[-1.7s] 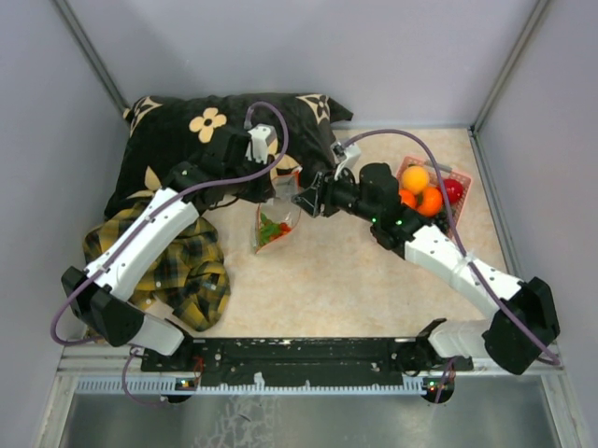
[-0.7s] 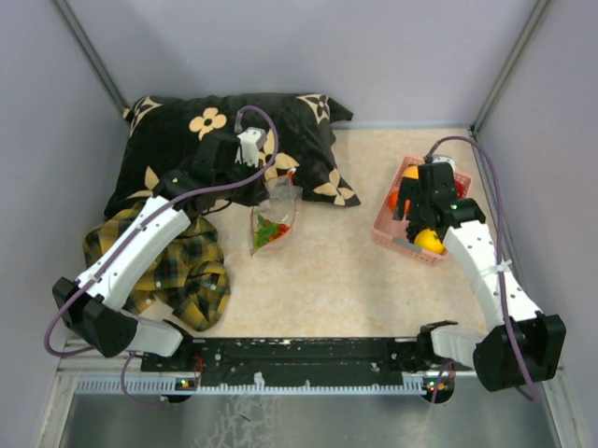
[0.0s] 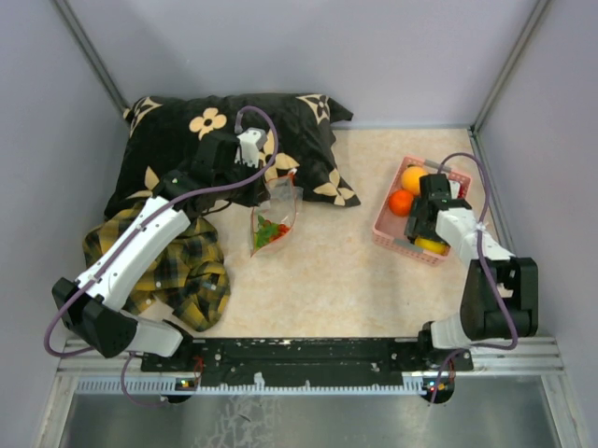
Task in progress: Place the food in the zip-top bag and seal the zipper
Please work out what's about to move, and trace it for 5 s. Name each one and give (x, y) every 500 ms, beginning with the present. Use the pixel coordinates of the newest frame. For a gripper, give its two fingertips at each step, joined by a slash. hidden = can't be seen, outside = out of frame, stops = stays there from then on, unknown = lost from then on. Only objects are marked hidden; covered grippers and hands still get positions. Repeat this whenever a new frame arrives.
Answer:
yellow lemon: (429, 242) (426, 240) (425, 239) (422, 230) (395, 207) (331, 194) (286, 204) (278, 213) (275, 231) (274, 237) (273, 237)
robot's right gripper: (417, 236)/(447, 243) (413, 236)/(442, 243) (411, 237)/(438, 243) (416, 225)/(444, 233) (384, 193)/(415, 195) (317, 195)/(346, 186) (267, 215)/(288, 197) (268, 220)/(289, 204) (267, 222)/(293, 202) (279, 217)/(307, 196) (351, 198)/(387, 194)

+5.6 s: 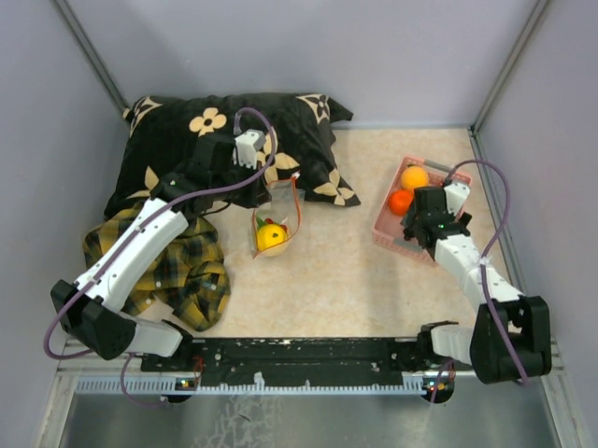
bunch of dark grapes: (427, 225) (427, 227) (431, 230) (435, 234) (438, 232) (427, 218) (397, 201) (348, 204) (300, 220) (290, 217) (287, 209)
robot's right gripper: (416, 220)/(446, 235) (422, 217)/(445, 235) (425, 218)/(440, 232) (434, 226)/(437, 229) (439, 221)/(443, 224) (432, 205)/(436, 208) (392, 191)/(396, 191) (340, 199)/(343, 198) (293, 221)/(295, 219) (281, 213)/(283, 212) (277, 202)/(280, 204)

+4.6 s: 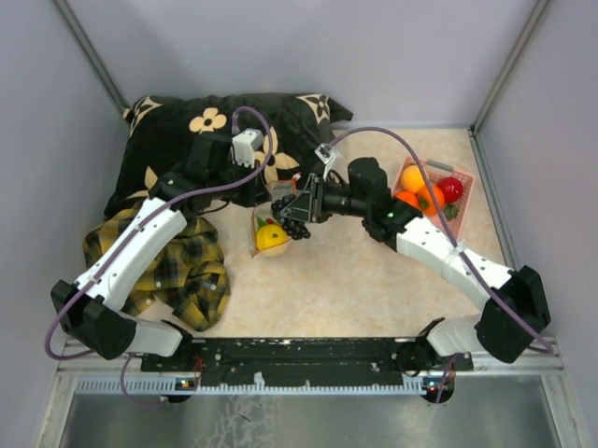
yellow lemon: (271, 237) (273, 236) (276, 237) (275, 239) (273, 242) (272, 243) (276, 242) (284, 241) (282, 242) (285, 244) (288, 245)
bunch of dark grapes: (290, 217) (287, 208) (286, 209) (285, 217) (283, 227) (284, 232) (287, 229) (292, 222) (287, 221) (290, 223) (293, 225)
robot's right gripper: (281, 213)/(283, 212) (277, 200)/(280, 201) (281, 193)/(284, 194) (276, 198)/(286, 199) (293, 203)/(305, 201) (293, 225)/(303, 223) (315, 208)/(315, 208) (320, 199)/(321, 199) (316, 201)/(317, 201) (305, 200)/(314, 198) (329, 197)/(348, 192)

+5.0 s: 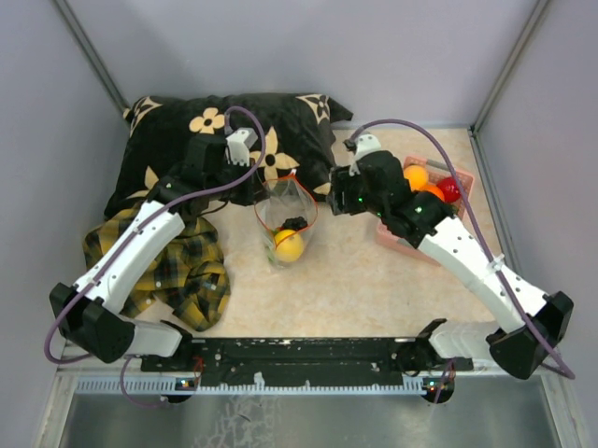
deep orange tangerine: hidden hidden (405, 203) (408, 203) (410, 203) (412, 203) (409, 202) (406, 200) (406, 198) (413, 198) (404, 180)
orange persimmon with green top: (430, 200) hidden hidden hidden hidden hidden hidden hidden hidden hidden (445, 207)
robot's right gripper: (328, 197)/(347, 192) (382, 202)/(406, 207) (401, 210)/(422, 224) (402, 201)/(418, 218) (402, 198)/(415, 216) (404, 198)/(417, 216) (410, 197)/(419, 213) (406, 196)/(415, 212) (406, 193)/(414, 206) (412, 193)/(424, 204) (407, 177)/(423, 183)

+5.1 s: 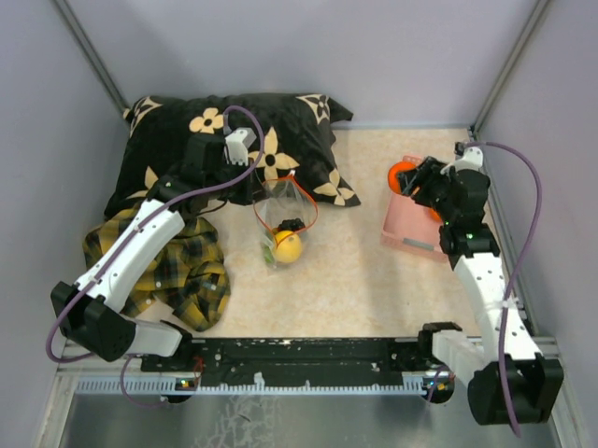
deep orange tangerine: (403, 177) (351, 180) (299, 192) (285, 203) (280, 210) (273, 220) stops
orange persimmon with green top: (445, 207) (445, 207) (445, 207) (445, 207) (445, 207) (445, 207) (445, 207) (444, 208) (442, 209) (438, 212) (427, 221)
robot's right gripper: (400, 173)/(417, 179) (347, 179)/(365, 176) (295, 194)/(311, 185) (281, 205)/(297, 195) (276, 202)/(297, 189) (287, 201)/(310, 187) (355, 180)/(387, 176) (411, 182)/(443, 191) (431, 189)/(460, 202) (425, 199)/(454, 209) (414, 210)/(441, 221)

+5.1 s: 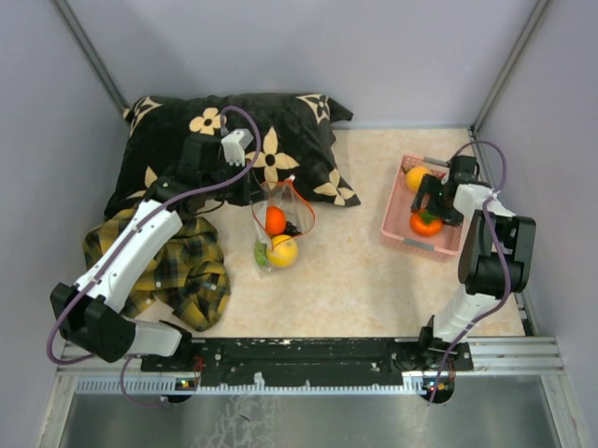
orange persimmon with green top: (426, 222) (423, 226) (420, 233) (420, 234) (420, 235) (421, 235) (423, 233) (412, 212) (370, 195) (323, 193) hidden
robot's right gripper: (413, 211)/(440, 222) (412, 214)/(440, 224) (405, 224)/(434, 232) (409, 224)/(439, 232) (418, 231)/(446, 245) (410, 230)/(434, 244) (411, 233)/(428, 242) (404, 209)/(423, 214) (356, 191)/(378, 188) (314, 197)/(334, 188) (276, 221)/(293, 206)

